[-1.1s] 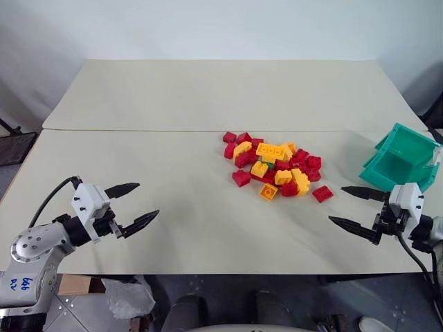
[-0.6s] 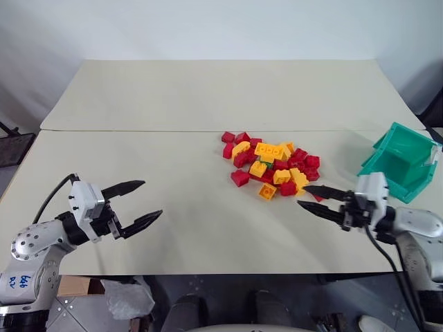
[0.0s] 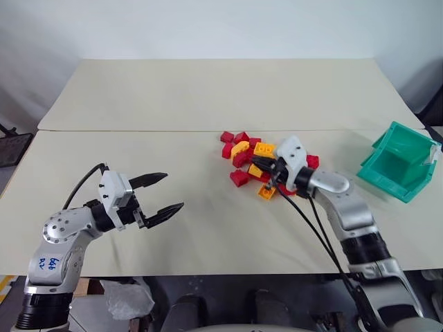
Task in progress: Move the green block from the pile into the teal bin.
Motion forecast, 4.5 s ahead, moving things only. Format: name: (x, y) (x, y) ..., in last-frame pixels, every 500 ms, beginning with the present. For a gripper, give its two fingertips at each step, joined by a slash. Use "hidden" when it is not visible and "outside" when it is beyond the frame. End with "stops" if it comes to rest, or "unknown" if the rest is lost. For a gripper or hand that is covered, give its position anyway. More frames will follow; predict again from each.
green block: hidden (266, 158) (256, 159) (262, 162) (260, 161) (268, 159) (295, 147) (322, 135) (403, 143) (381, 167)
yellow stepped block: (264, 149) (264, 131) (264, 132) (269, 133) (266, 132) (270, 132) (271, 132) (273, 132) (265, 131) (265, 131)
yellow square block: (273, 153) (282, 144) (281, 145) (287, 146) (283, 145) (286, 146) (288, 146) (290, 147) (282, 145) (282, 145)
small yellow block: hidden (290, 140) (293, 139) (299, 141) (295, 139) hidden hidden (302, 140) (295, 139) (295, 139)
small yellow block: (256, 169) (255, 169) (246, 185) (235, 206) (233, 206) (236, 206) (236, 206) (237, 206) (233, 205) (233, 205)
yellow hollow square block: (267, 192) (266, 192) (264, 198) (267, 207) (265, 206) (267, 207) (269, 207) (270, 207) (264, 205) (264, 205)
red square block: (239, 178) (238, 178) (234, 180) (230, 182) (228, 182) (231, 183) (232, 183) (233, 183) (226, 182) (226, 182)
red curved block: (260, 176) (260, 175) (255, 180) (246, 187) (244, 186) (247, 187) (248, 187) (248, 187) (243, 186) (243, 186)
red square block: (287, 188) (287, 188) (287, 195) (296, 205) (293, 204) (296, 206) (298, 206) (299, 207) (292, 203) (292, 203)
red square block: hidden (278, 166) hidden (282, 184) (280, 183) (283, 184) (284, 184) (285, 184) (279, 182) (279, 182)
small red block: hidden (276, 178) (270, 180) (269, 179) (266, 178) (270, 179) (271, 178) (273, 177) (267, 176) (267, 176)
small yellow block: hidden (292, 177) (291, 181) (297, 181) (293, 180) hidden hidden (300, 182) (293, 179) (293, 179)
yellow curved block: hidden (303, 183) (302, 184) (308, 184) (306, 182) (309, 184) (311, 184) (312, 185) (305, 181) (305, 181)
left gripper: (167, 174)/(184, 203) (170, 178)/(186, 205) (169, 177)/(186, 204) (165, 177)/(182, 204) (164, 173)/(180, 200) (175, 166)/(190, 195) (187, 169)/(200, 200) (199, 171)/(210, 205) (221, 163)/(231, 197) (204, 153)/(217, 183)
right gripper: (252, 157)/(251, 160) (276, 147)/(277, 150) (275, 164)/(274, 167) (316, 174)/(310, 181) (335, 172)/(316, 192) (280, 152)/(261, 171) (302, 135)/(284, 150) (323, 118)/(307, 129) (419, 118)/(390, 126) (422, 111)/(386, 119)

